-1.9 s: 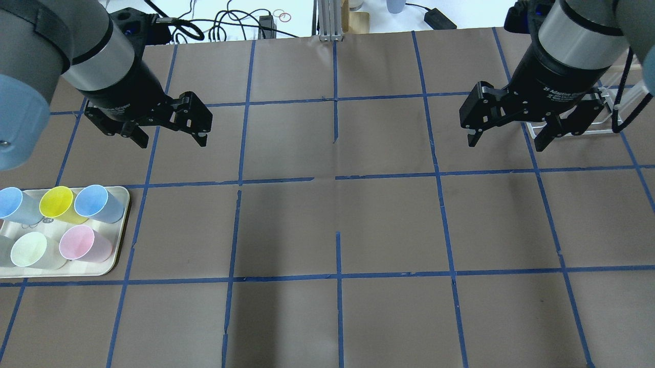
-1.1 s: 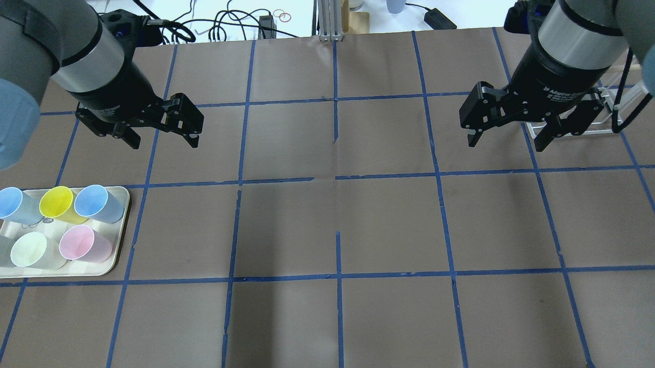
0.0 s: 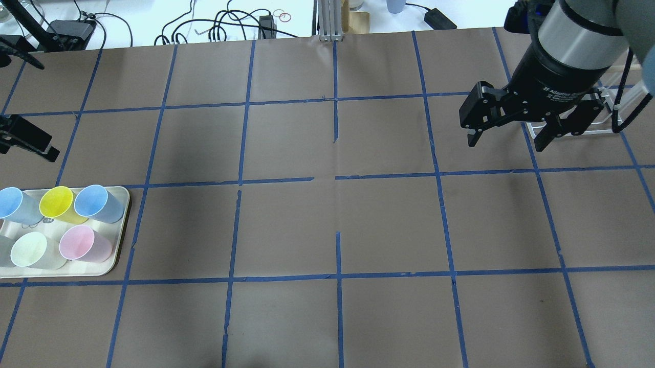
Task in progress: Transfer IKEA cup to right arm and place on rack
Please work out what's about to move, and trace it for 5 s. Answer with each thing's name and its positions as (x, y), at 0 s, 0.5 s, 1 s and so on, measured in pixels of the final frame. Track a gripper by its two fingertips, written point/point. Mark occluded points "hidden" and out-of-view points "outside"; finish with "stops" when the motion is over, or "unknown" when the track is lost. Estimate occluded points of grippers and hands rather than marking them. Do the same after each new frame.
pale grey plastic cup: (2, 251) (2, 251) (2, 251) (2, 251) (2, 251) (2, 251) (2, 251) (2, 251) (1, 249) hidden (2, 184)
robot's left gripper: (9, 148)/(53, 156) outside outside outside outside outside outside outside outside outside outside

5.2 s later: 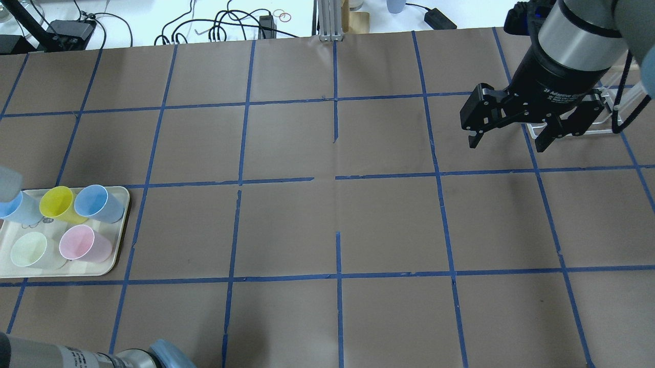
pale grey plastic cup: (2, 184) (85, 129) (159, 88) (224, 59) (289, 39) (334, 26) (339, 28) (340, 28) (339, 27) (338, 25) (342, 15)
robot's left gripper: outside (80, 139)/(81, 139) (161, 108)/(161, 106) (233, 77)/(233, 75) (306, 53)/(306, 51) (333, 54)/(333, 52) (335, 55)/(335, 52) (335, 55)/(336, 53) (335, 55)/(336, 53) (335, 57)/(335, 53) (325, 76)/(327, 17)
robot's right gripper: (474, 143)/(534, 147) (443, 103)/(489, 131) (403, 24)/(425, 82) outside/(395, 60) outside/(389, 53) outside/(381, 56) outside/(366, 58) outside/(358, 56) outside/(354, 50) outside/(352, 45) outside/(361, 35)

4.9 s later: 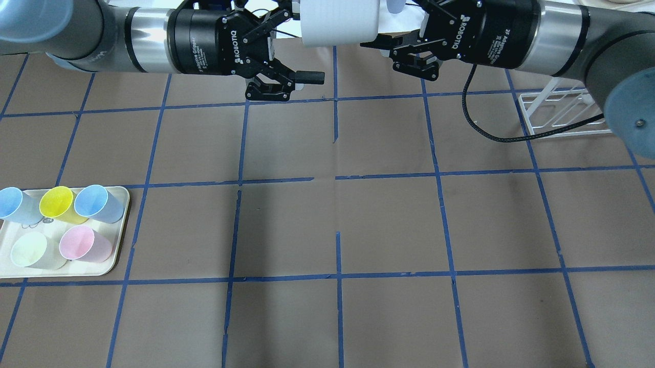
pale grey plastic cup: (340, 16) (363, 5) (407, 4) (458, 45) (504, 91) (554, 110) (577, 112) (595, 109) (602, 103) (607, 98) (600, 100)
robot's left gripper: (327, 75)/(328, 20) (315, 64)/outside (288, 84)/(309, 26) (218, 99)/(258, 77) (169, 97)/(217, 90) (155, 114)/(206, 109) stops
robot's right gripper: outside/(361, 36) outside/(386, 21) outside/(439, 13) (475, 20)/(482, 56) (509, 69)/(531, 88) (551, 93)/(581, 96) (573, 99)/(604, 95) (594, 97)/(624, 92) (605, 93)/(634, 88) (606, 85)/(634, 79) (601, 84)/(628, 79)

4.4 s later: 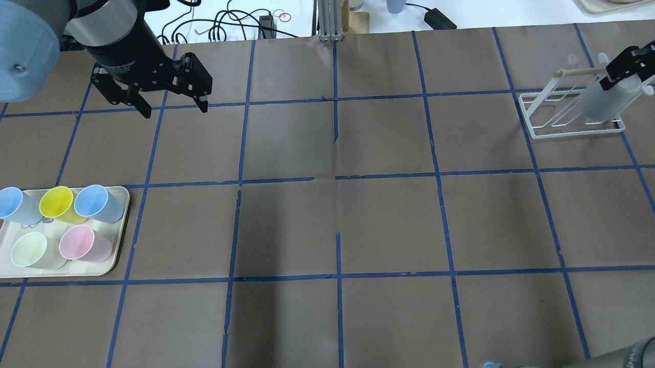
pale grey plastic cup: (608, 98) (601, 99) (594, 101) (588, 102) (583, 105) (579, 108) stops
robot's right gripper: (607, 85)/(636, 79) (602, 84)/(630, 79) (596, 86)/(623, 82) (587, 91)/(613, 86) (579, 90)/(603, 86) (575, 87)/(604, 84) (586, 82)/(625, 78) (601, 84)/(649, 85) (560, 94)/(617, 98) (503, 119)/(565, 123) (464, 136)/(525, 136)

